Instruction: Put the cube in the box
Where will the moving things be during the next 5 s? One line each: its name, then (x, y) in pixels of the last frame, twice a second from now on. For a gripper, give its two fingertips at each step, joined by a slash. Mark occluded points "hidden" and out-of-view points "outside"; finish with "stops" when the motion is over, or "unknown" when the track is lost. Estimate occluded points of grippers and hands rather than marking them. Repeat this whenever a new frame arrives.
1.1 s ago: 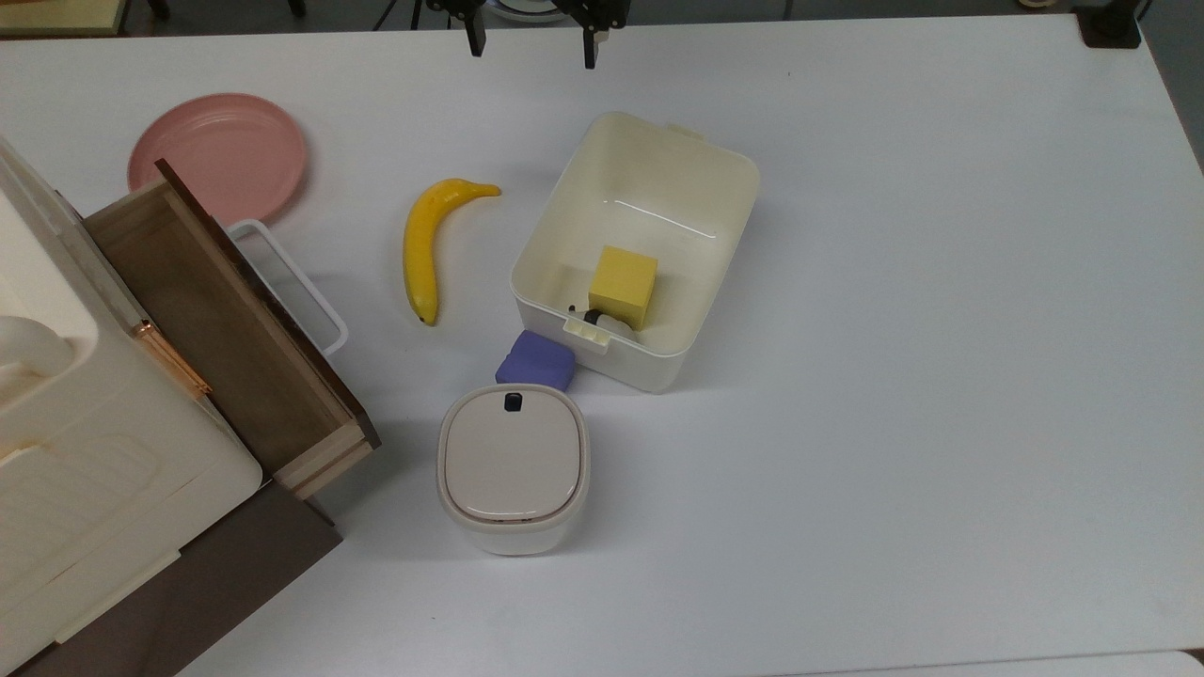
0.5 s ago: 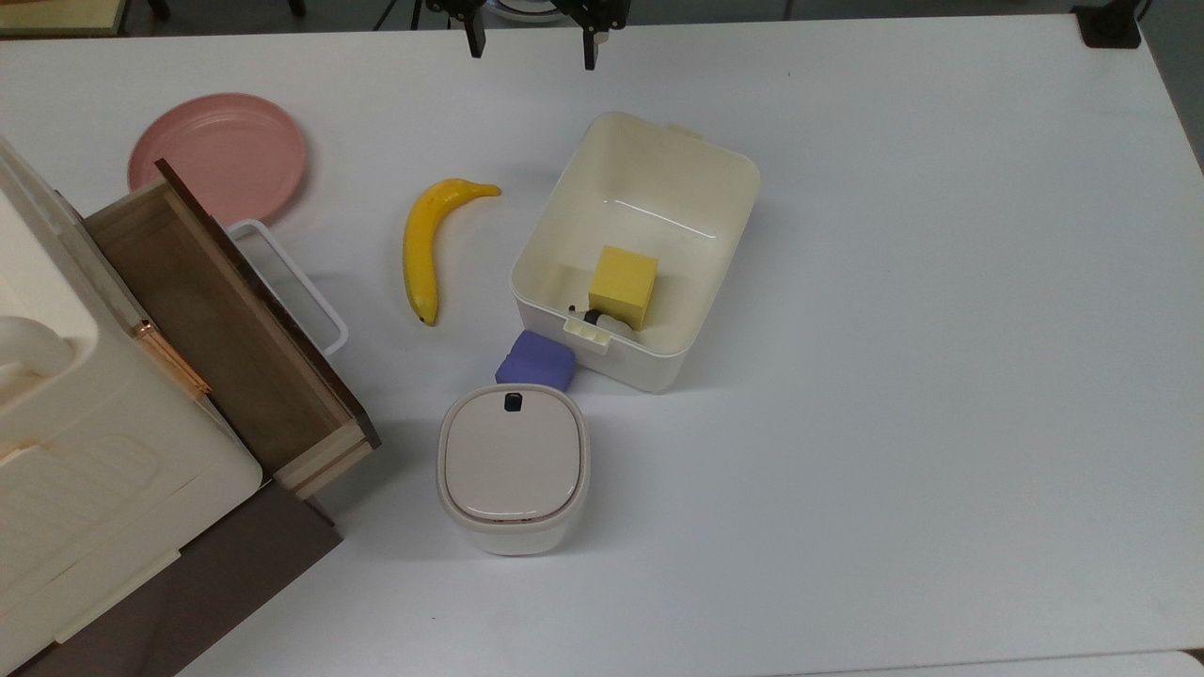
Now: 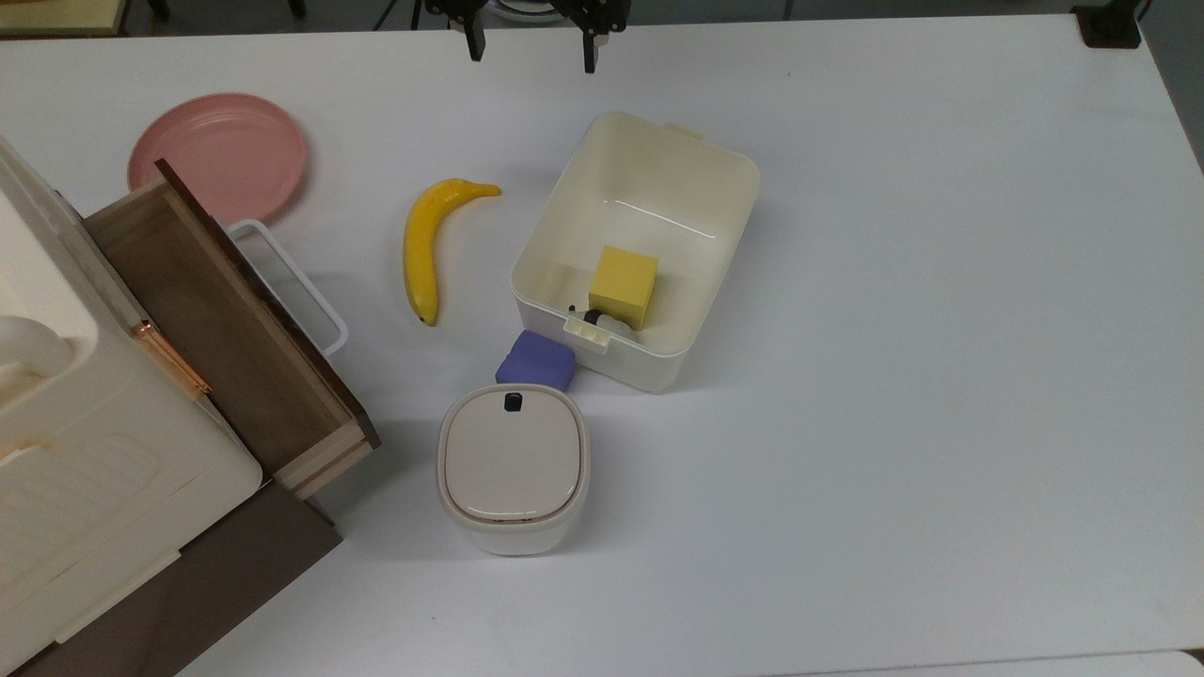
gripper: (482, 57)/(585, 67) (462, 115)/(562, 129) (432, 215)/(517, 243) (450, 262)/(522, 299) (460, 305)/(532, 340) (486, 348)/(560, 380) (507, 359)/(581, 389) (509, 359)/(582, 391) (506, 348)/(577, 382) stops

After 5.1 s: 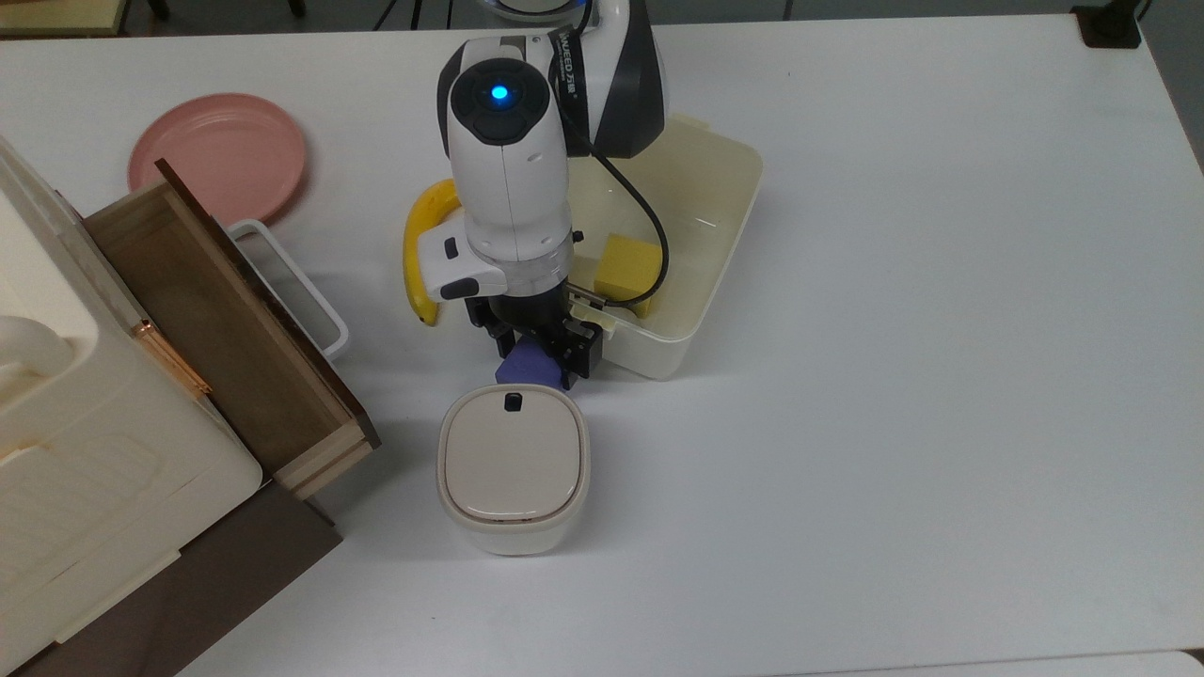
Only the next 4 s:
purple cube: (534, 369) (528, 372) (542, 345) (593, 276) (620, 199) (604, 205) (596, 220) stops
gripper: (511, 357)/(570, 386) (515, 365)/(558, 385) (515, 329)/(564, 347) (573, 271)/(629, 285) (598, 169)/(655, 179) (575, 150)/(669, 167) (541, 116)/(639, 136) (456, 85)/(561, 102) (408, 35)/(512, 50)

